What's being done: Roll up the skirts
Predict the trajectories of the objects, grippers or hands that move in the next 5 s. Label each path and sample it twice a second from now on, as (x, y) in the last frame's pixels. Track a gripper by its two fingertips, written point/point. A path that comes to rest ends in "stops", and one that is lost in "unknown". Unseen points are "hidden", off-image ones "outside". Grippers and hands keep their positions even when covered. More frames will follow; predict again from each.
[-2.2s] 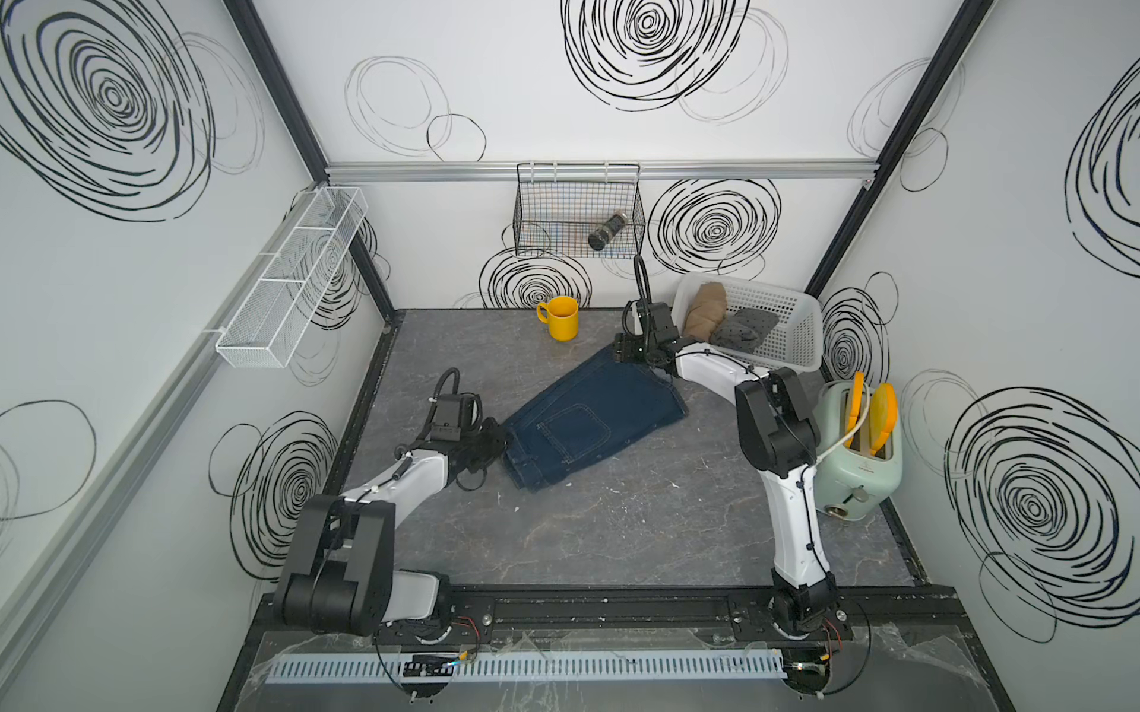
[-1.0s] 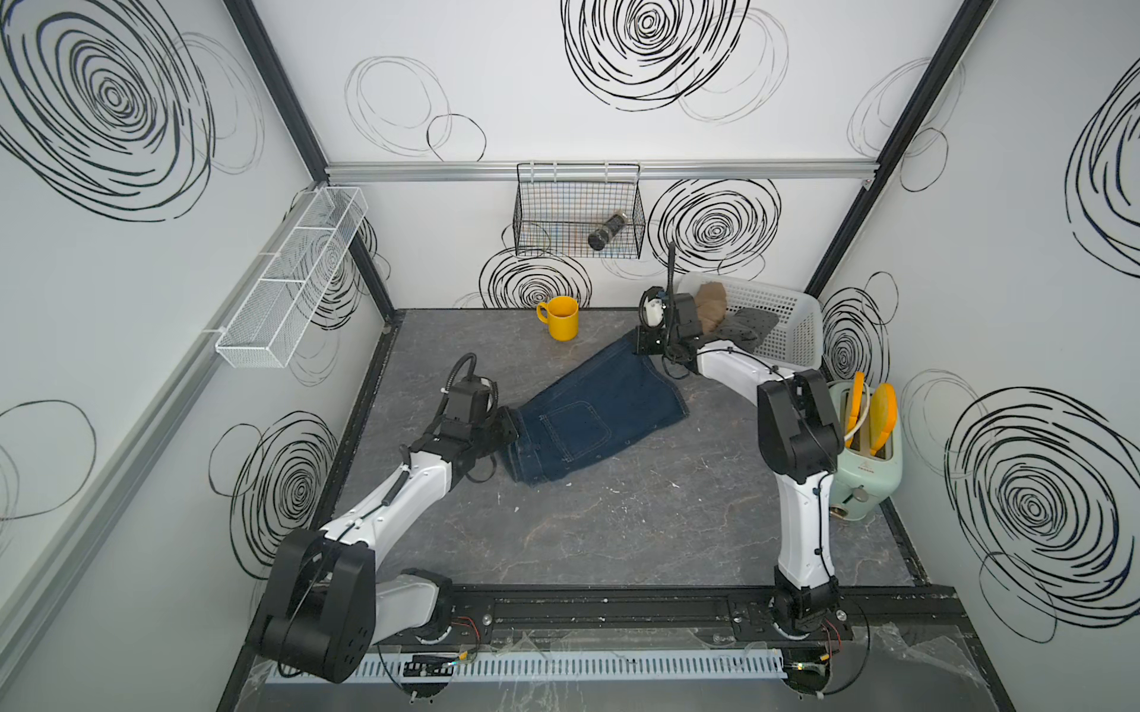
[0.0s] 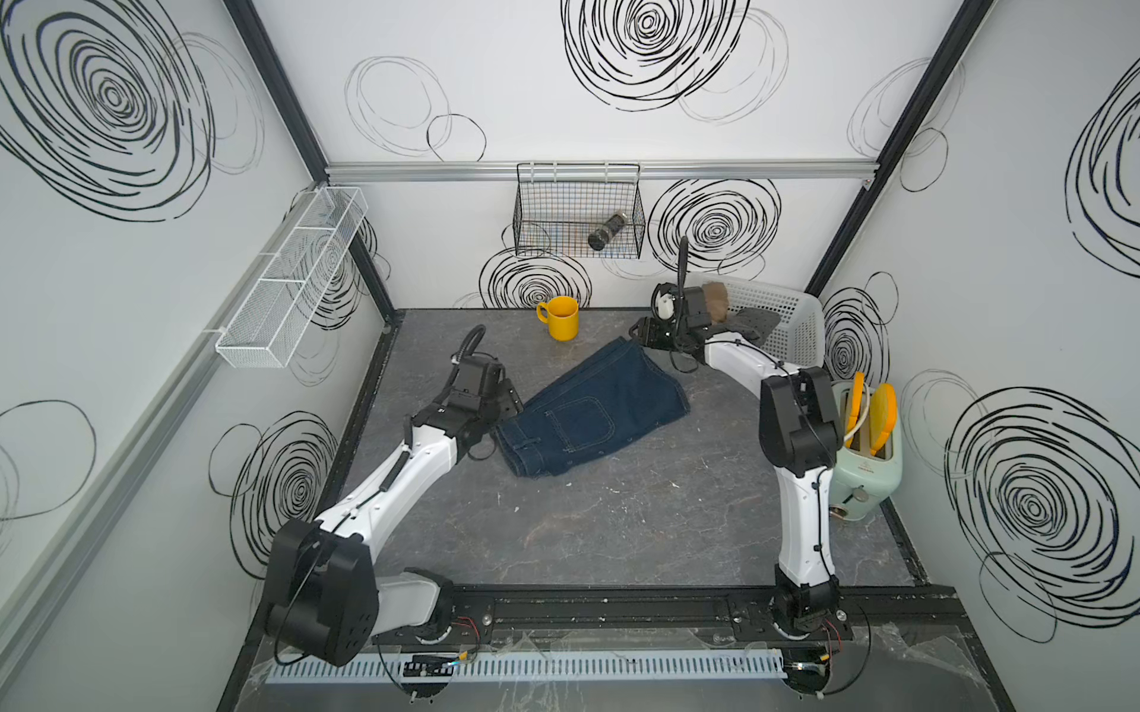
blue denim skirt: (591, 411) (594, 413) (593, 419) (591, 420) (588, 423) (579, 435) (570, 447) (569, 449) (568, 449) (569, 449) (576, 444)
robot's left gripper: (484, 410)/(515, 395) (532, 443)/(554, 436) (522, 487)/(541, 477) (489, 471)/(521, 444) (503, 478)/(520, 462) (507, 464)/(510, 461) (493, 478)/(495, 476) (480, 501)/(508, 479) (450, 447)/(490, 423) (437, 456)/(476, 430) (429, 457)/(468, 430)
robot's right gripper: (630, 330)/(649, 333) (640, 385)/(654, 390) (657, 395)/(673, 403) (636, 391)/(661, 394) (596, 416)/(616, 416) (540, 441)/(546, 440) (512, 488)/(520, 487) (528, 488)/(550, 478) (519, 551)/(540, 508) (505, 539)/(521, 501) (521, 518)/(525, 512)

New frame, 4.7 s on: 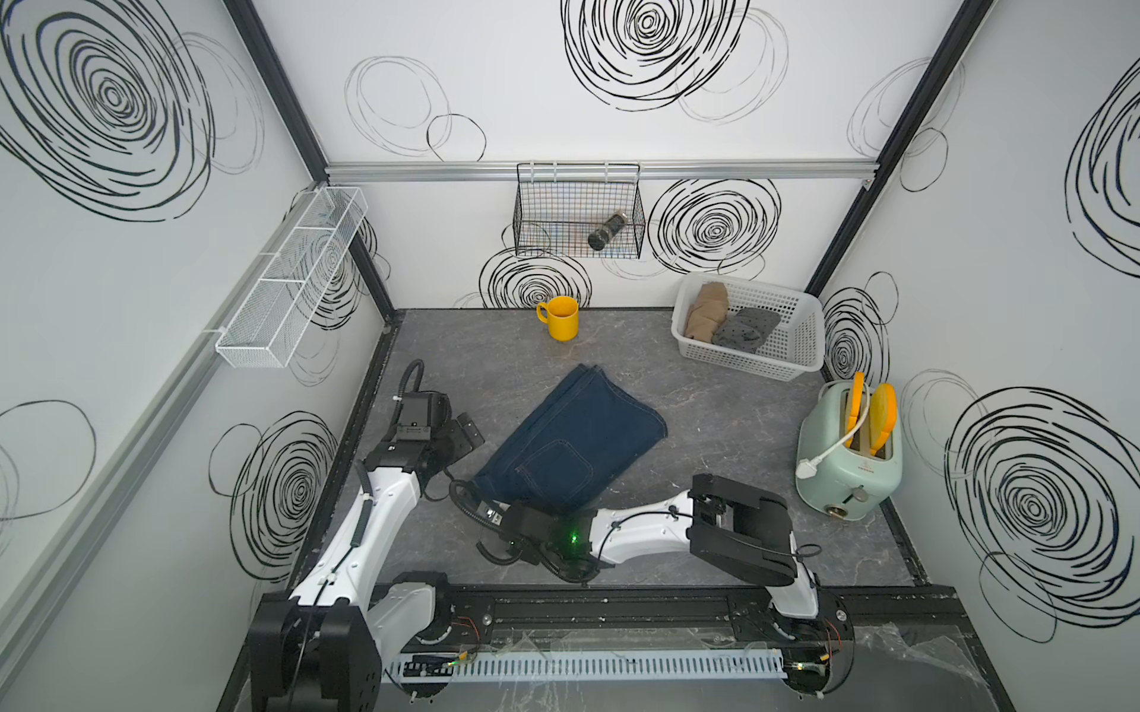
blue denim skirt: (570, 449) (581, 441) (590, 440) (595, 442) (602, 444) stops
robot's left gripper: (433, 458)/(472, 432) (443, 462)/(479, 433) (485, 479)/(525, 459) (501, 506)/(541, 486) (522, 492)/(549, 486) (548, 490)/(563, 488) (561, 475)/(573, 474) (567, 469)/(578, 468) (572, 468)/(582, 468) (575, 467)/(586, 467) (578, 467)/(600, 467)
robot's right gripper: (513, 520)/(516, 512) (544, 512)/(548, 508) (556, 503)/(558, 504) (558, 500)/(559, 504) (563, 503)/(563, 509) (562, 503)/(562, 509) (562, 503)/(574, 520) (566, 503)/(584, 514) (582, 498)/(603, 497) (587, 504)/(603, 498) (607, 501)/(609, 502)

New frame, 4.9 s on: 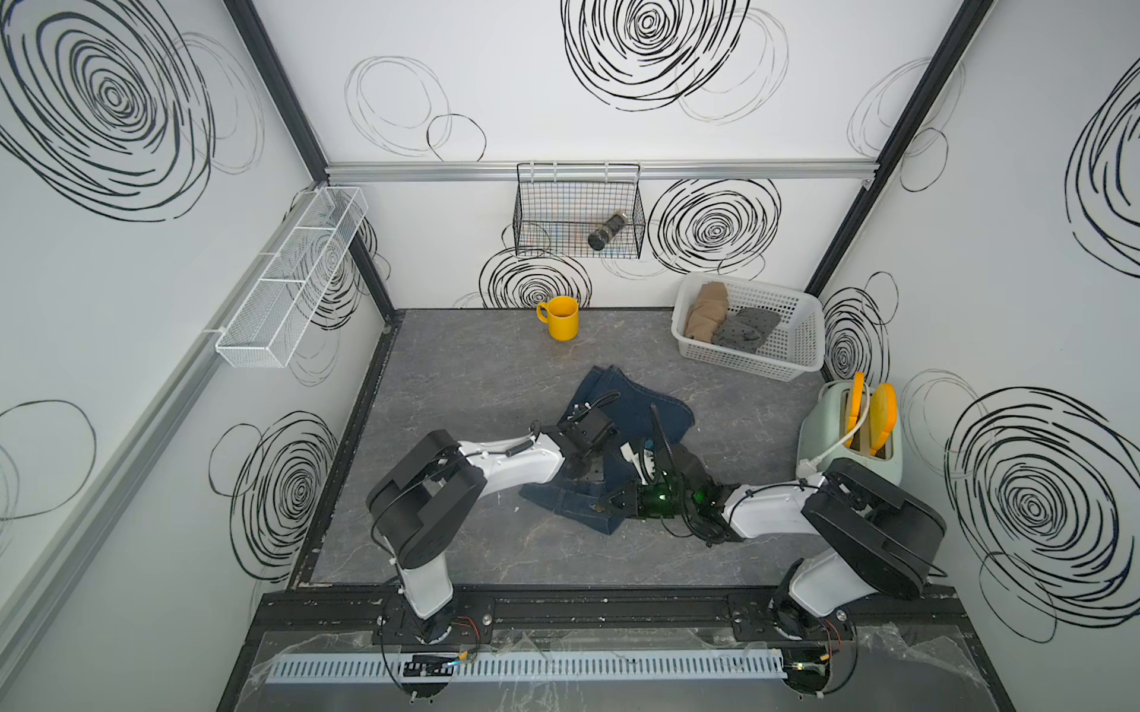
blue denim skirt: (607, 449) (613, 447) (618, 447) (618, 447) (632, 443) (613, 445) (597, 455) stops
robot's left gripper: (579, 467)/(593, 467) (555, 429)/(588, 423) (553, 529)/(581, 511) (565, 527)/(584, 503) (581, 493)/(583, 491) (545, 481)/(549, 481) (527, 502)/(531, 502) (534, 494)/(538, 494) stops
robot's right gripper: (601, 501)/(603, 501) (619, 502)/(621, 505) (625, 501)/(626, 504) (628, 503)/(630, 506) (624, 501)/(626, 504) (624, 495)/(630, 500) (563, 493)/(564, 493) (557, 498)/(558, 498) (558, 499)/(558, 499) (578, 494)/(581, 495) (552, 491)/(555, 492)

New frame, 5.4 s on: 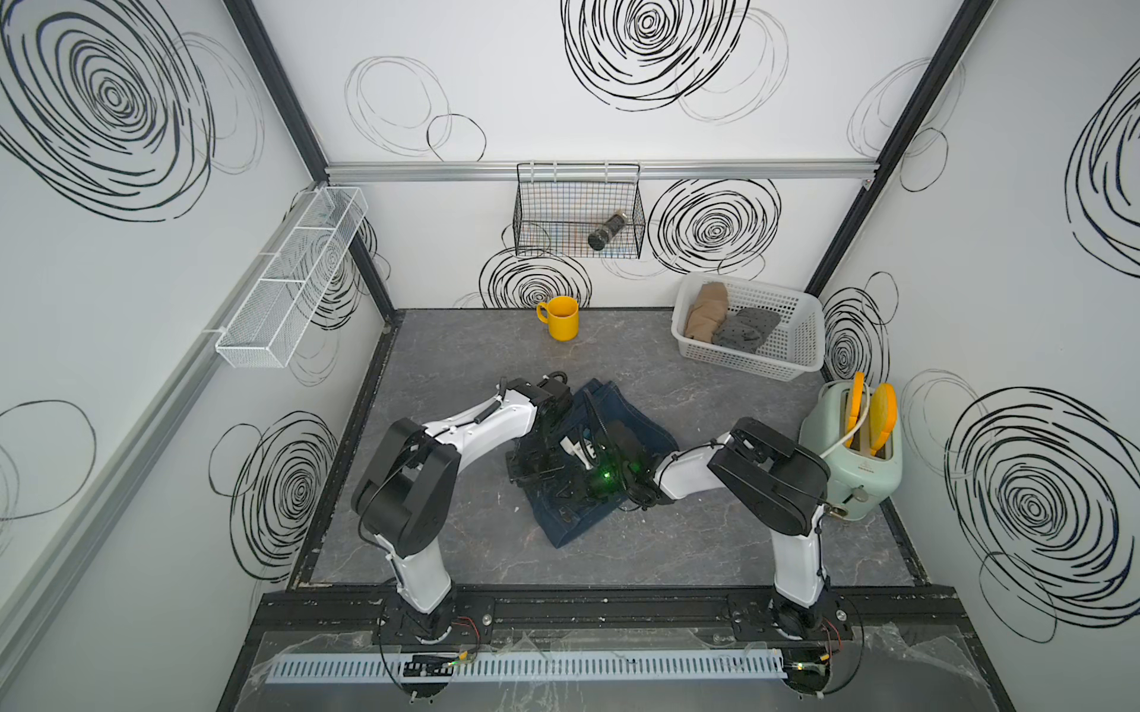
robot's left gripper: (537, 493)/(546, 490) (521, 466)/(561, 456) (505, 517)/(538, 494) (532, 498)/(536, 495) (522, 477)/(527, 475) (541, 467)/(545, 466) stops
robot's right gripper: (549, 499)/(552, 500) (550, 499)/(551, 499) (551, 498)/(552, 498) (550, 499)/(551, 500) (526, 492)/(529, 494) (538, 491)/(544, 493) (580, 491)/(592, 494) (569, 489)/(588, 486) (561, 495)/(571, 493) (558, 496)/(573, 494) (559, 487)/(561, 487)

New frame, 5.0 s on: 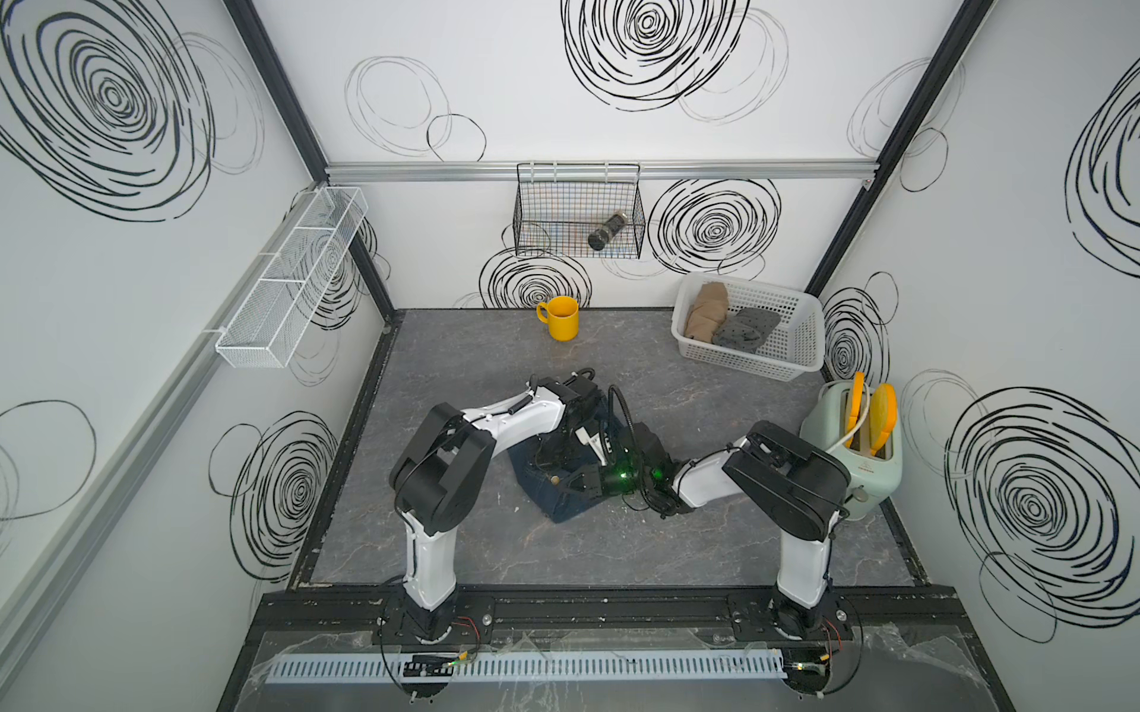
robot's left gripper: (547, 468)/(552, 467) (541, 443)/(569, 436) (510, 408)/(536, 400) (521, 489)/(548, 479) (512, 506)/(549, 486) (530, 494)/(548, 482) (521, 473)/(537, 468) (515, 461)/(532, 461) (517, 455)/(536, 457) (520, 456)/(549, 462) (536, 458)/(548, 457)
robot's right gripper: (559, 487)/(561, 487) (565, 494)/(566, 496) (563, 498)/(565, 499) (565, 507)/(567, 507) (566, 511)/(568, 511) (566, 513)/(567, 513) (568, 532)/(580, 529) (579, 465)/(587, 467) (545, 448)/(550, 451) stops

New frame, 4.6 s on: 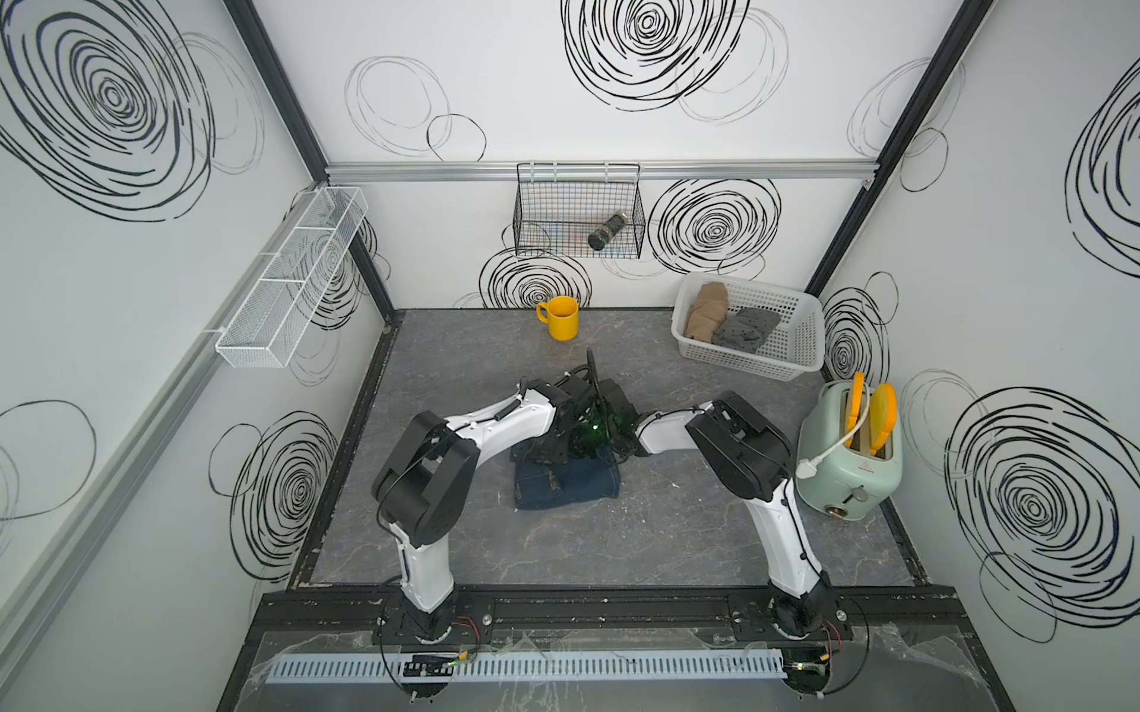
blue denim skirt: (565, 452) (567, 451) (569, 449) (570, 446) (569, 445) (569, 445) (567, 443) (567, 440) (571, 436) (580, 434) (585, 440)
robot's left gripper: (521, 458)/(551, 462) (537, 458)/(550, 457) (552, 460)/(560, 459) (551, 461)/(559, 459) (548, 463)/(564, 459) (547, 467)/(556, 464) (546, 466)/(555, 462) (551, 460)/(560, 457) (553, 460)/(562, 457) (552, 453)/(569, 447) (523, 385)/(554, 372)
robot's right gripper: (542, 446)/(547, 449) (541, 447)/(546, 450) (541, 448)/(546, 451) (542, 448)/(548, 451) (546, 450)/(552, 452) (548, 450)/(559, 452) (565, 448)/(583, 445) (552, 497)/(581, 468) (549, 489)/(578, 461) (564, 473)/(572, 466) (585, 476)/(591, 474)

